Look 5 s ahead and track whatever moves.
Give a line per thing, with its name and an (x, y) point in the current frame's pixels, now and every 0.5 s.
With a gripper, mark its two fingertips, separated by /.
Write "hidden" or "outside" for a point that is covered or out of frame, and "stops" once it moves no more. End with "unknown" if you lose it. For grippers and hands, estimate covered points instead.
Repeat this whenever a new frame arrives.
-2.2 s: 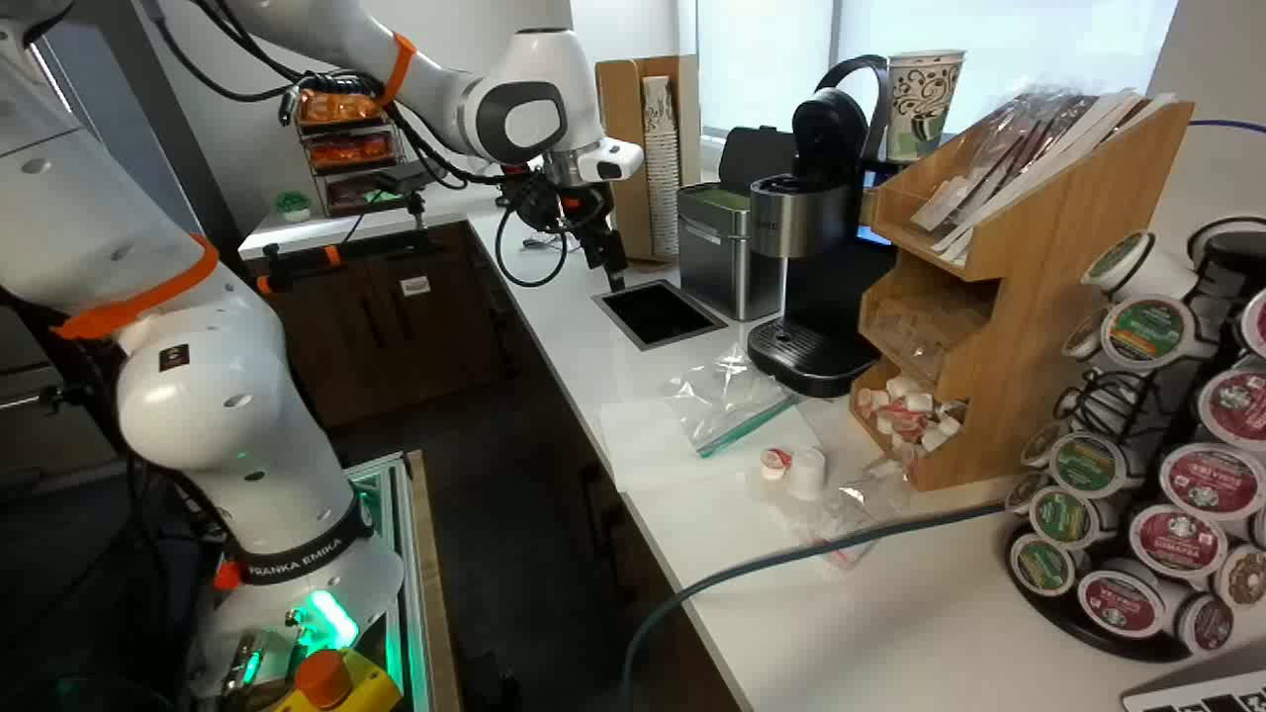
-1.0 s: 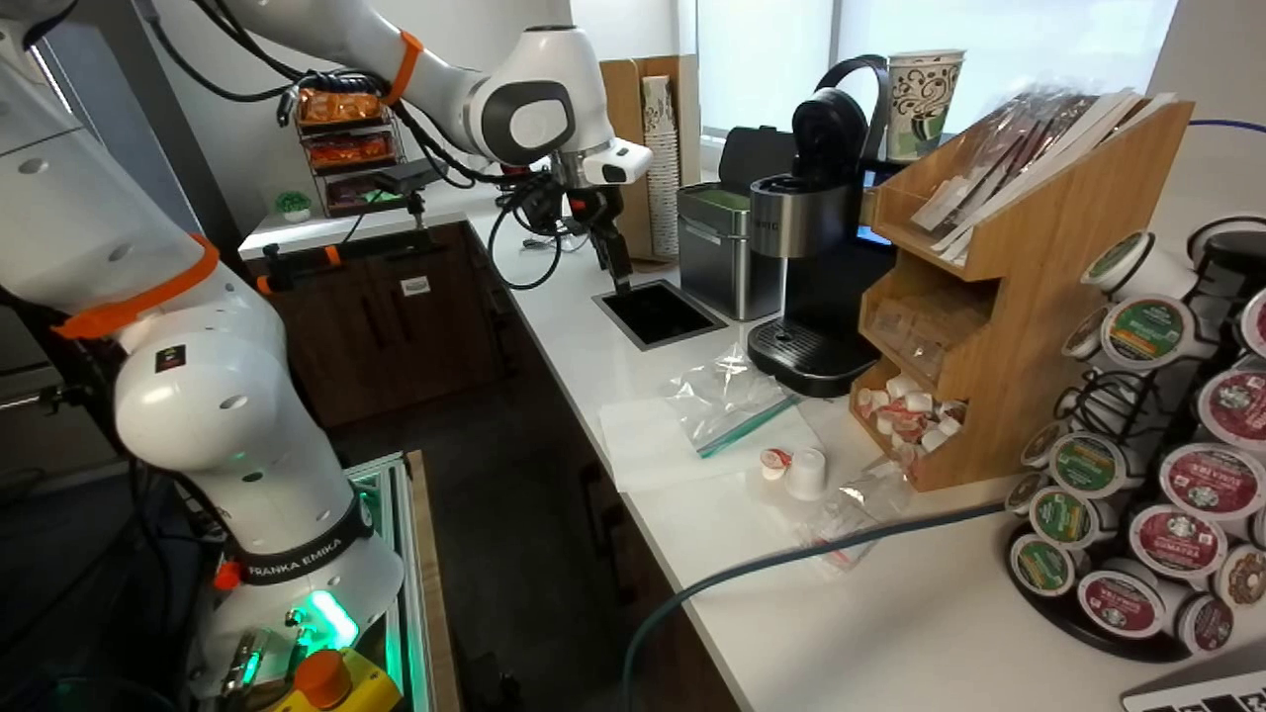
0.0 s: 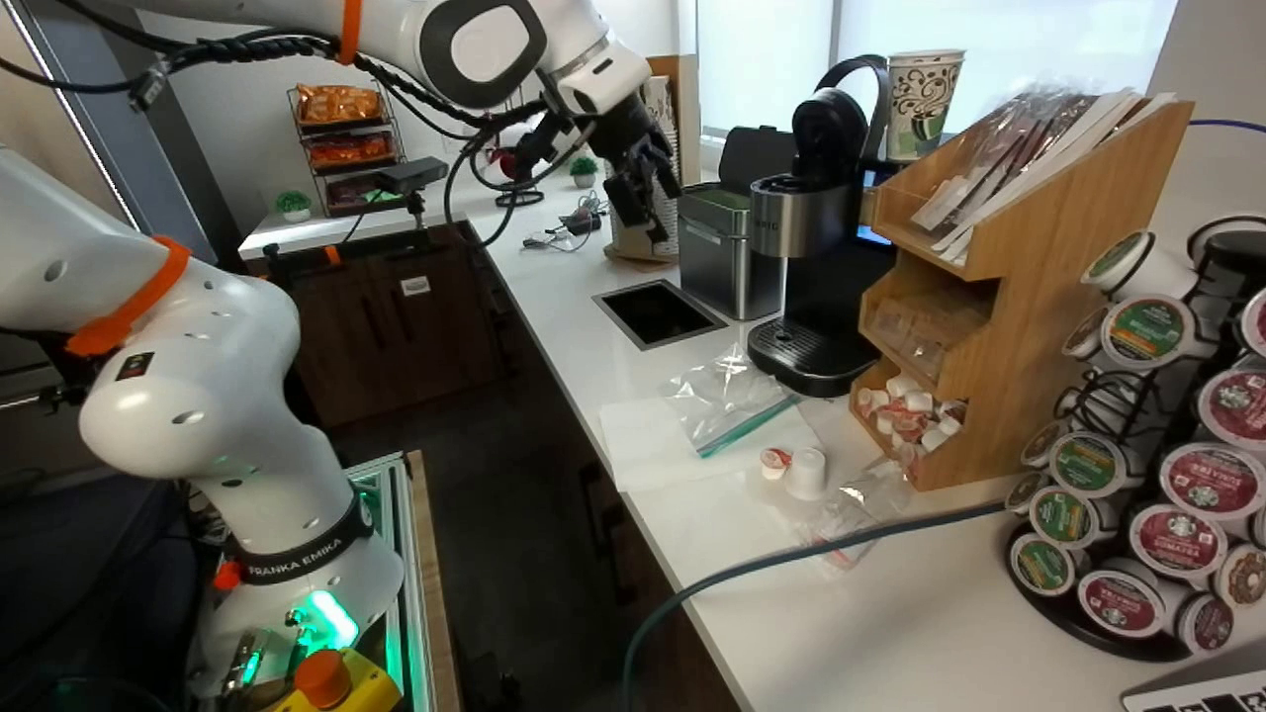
gripper: (664, 240)/(677, 200) (713, 169)/(731, 124) (753, 128)/(769, 81) (756, 127)/(773, 79) (796, 77)/(806, 23) (829, 67)/(828, 17) (870, 59)/(865, 15) (904, 63)/(894, 23) (924, 75)/(911, 37) (932, 84)/(921, 56) (926, 78)/(923, 72)

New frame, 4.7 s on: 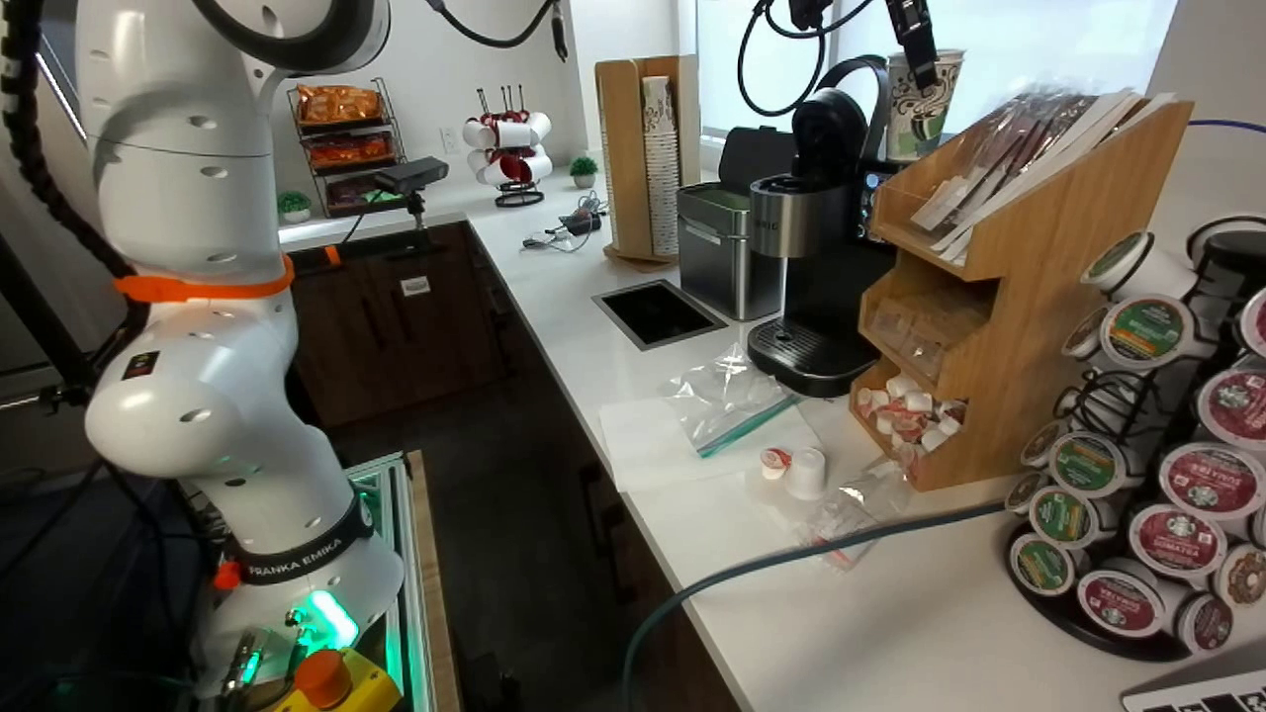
patterned paper cup: (920, 105) (903, 88) (873, 99) (829, 135) (790, 174) (785, 233) (782, 288) (798, 309) (803, 316) (808, 317) (815, 314)
gripper: (931, 86)/(924, 68) (914, 74)/(913, 72) (884, 68)/(884, 66) (834, 92)/(834, 90) (789, 159)/(789, 157) (770, 236)/(771, 233) (781, 281)/(781, 279) (797, 304)/(798, 302) (803, 309)/(804, 307) (809, 311)/(809, 309) (817, 306)/(818, 304)

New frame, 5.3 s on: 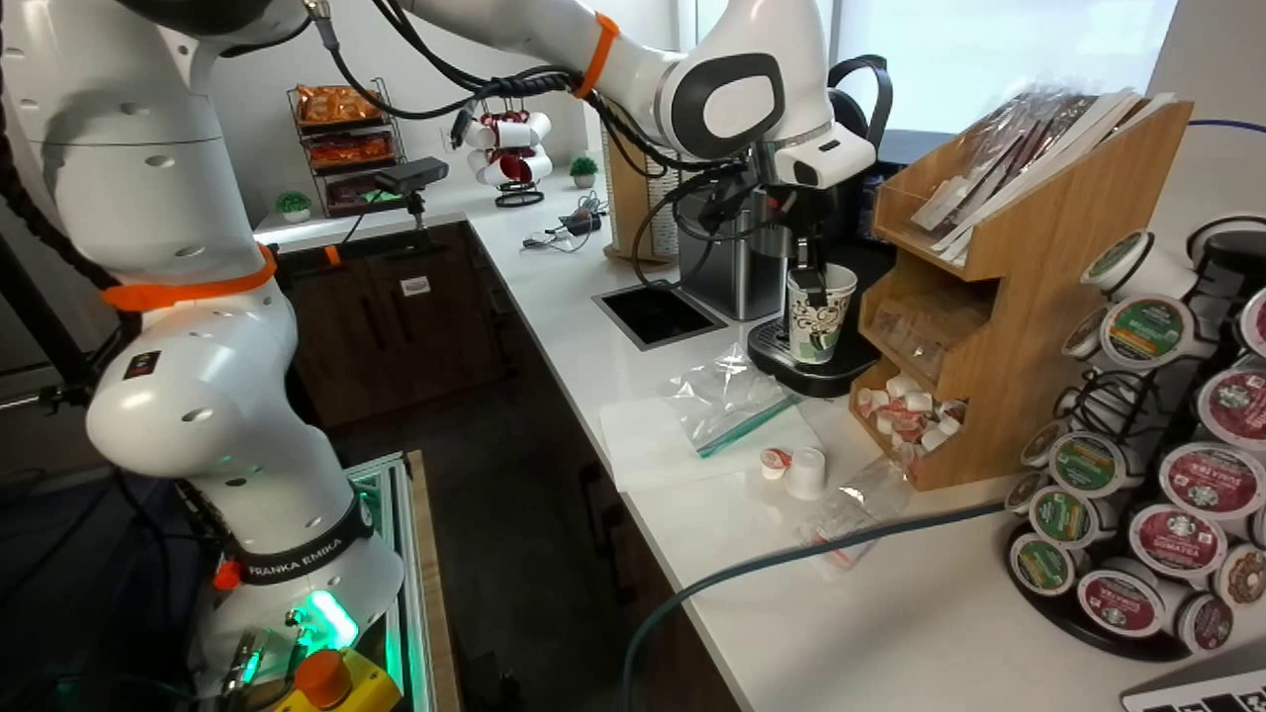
gripper: (820, 306)/(820, 304) (816, 312)/(816, 310) (820, 313)/(820, 311) (826, 312)/(826, 310) (830, 317)/(828, 305) (845, 309)/(839, 277) (842, 299)/(837, 264) (818, 289)/(816, 273) (812, 284)/(812, 284) (804, 304)/(804, 304) (805, 309)/(805, 308)

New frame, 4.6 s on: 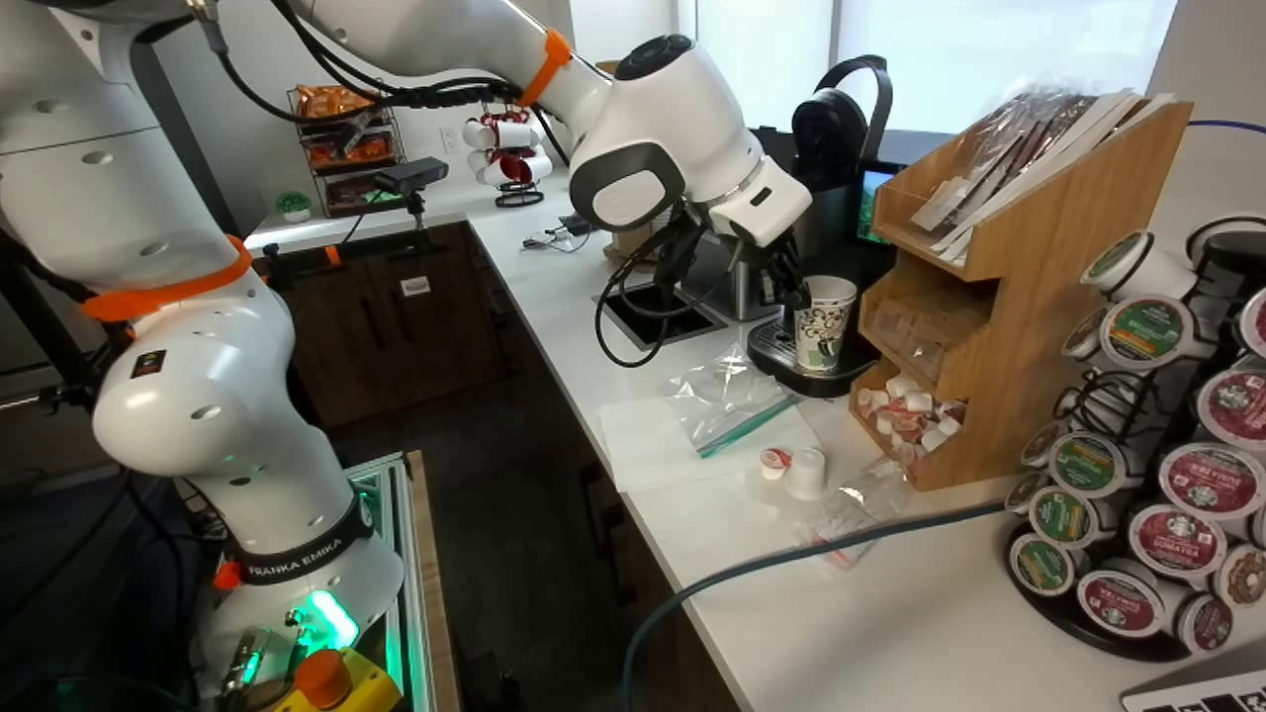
gripper: (803, 307)/(803, 307) (809, 312)/(809, 312) (829, 324)/(829, 323) (836, 320)/(836, 320) (845, 329)/(845, 329) (844, 319)/(844, 318) (846, 322)/(845, 322) (830, 348)/(830, 348) (826, 355)/(826, 355) (826, 354)/(826, 353) (833, 362)/(833, 361)

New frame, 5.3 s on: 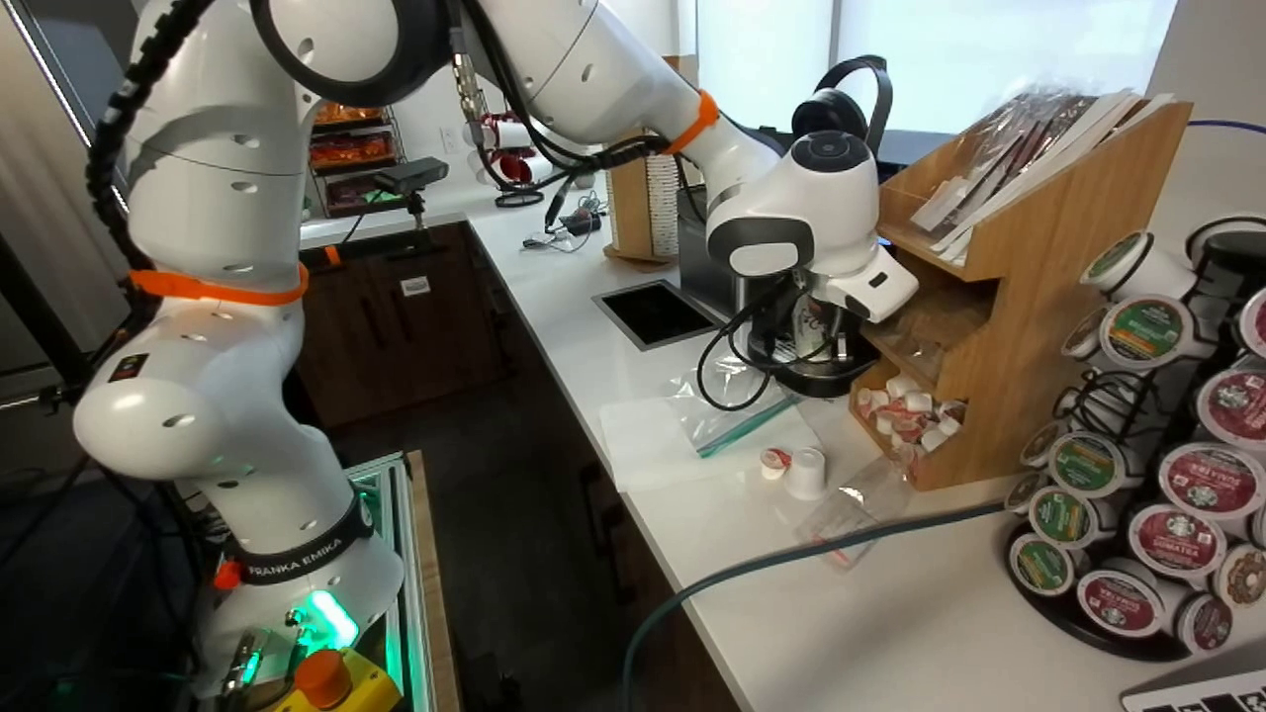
patterned paper cup: (817, 316) (814, 314) (805, 309) (802, 306) stops
gripper: (843, 364)/(843, 364) (843, 350)/(843, 349) (824, 351)/(824, 351) (812, 355)/(813, 354) (814, 347)/(814, 347) (806, 346)/(806, 345) (803, 346)/(804, 346) (799, 344)/(799, 343) (800, 344)/(800, 344) (806, 352)/(806, 352) (799, 355)/(799, 354)

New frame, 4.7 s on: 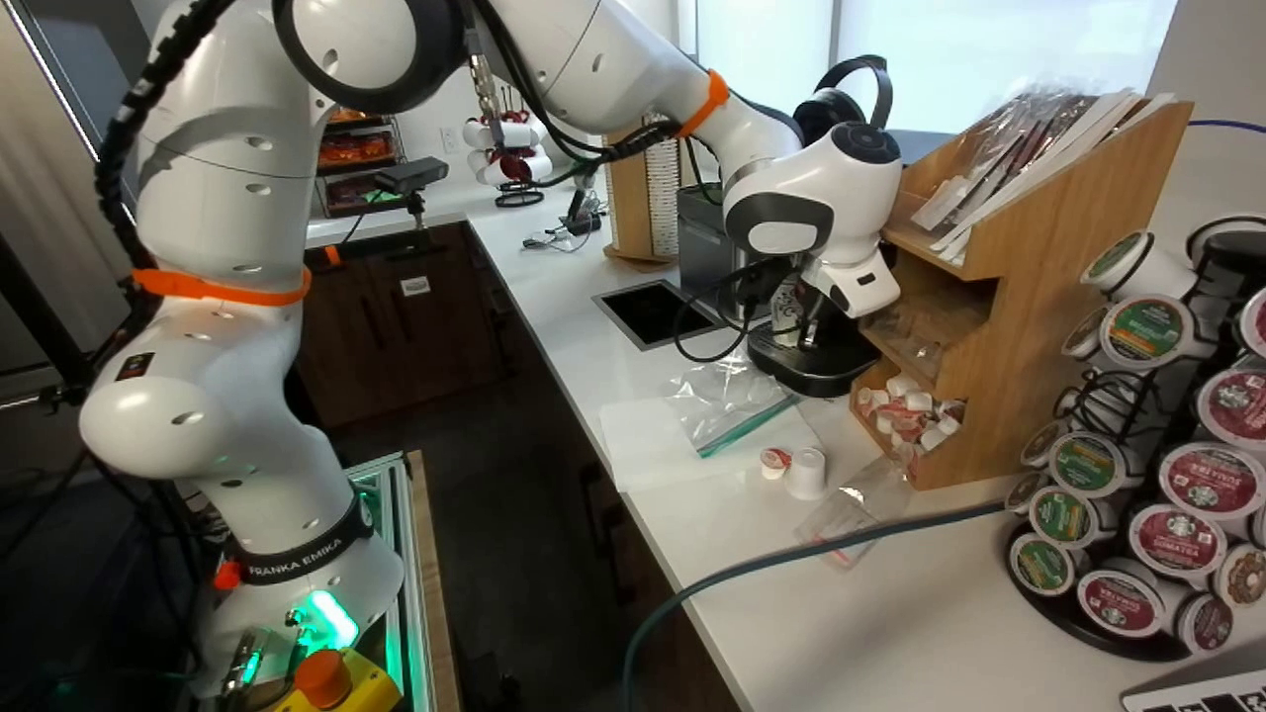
gripper: (806, 352)/(806, 352) (794, 358)/(794, 358) (775, 379)/(775, 378) (756, 398)/(768, 378) (759, 400)/(809, 354) (789, 385)/(861, 326) (789, 382)/(861, 323) (882, 329)/(932, 259) (991, 243)/(995, 183) (1069, 318)/(1045, 247) (1077, 307)/(1052, 239)

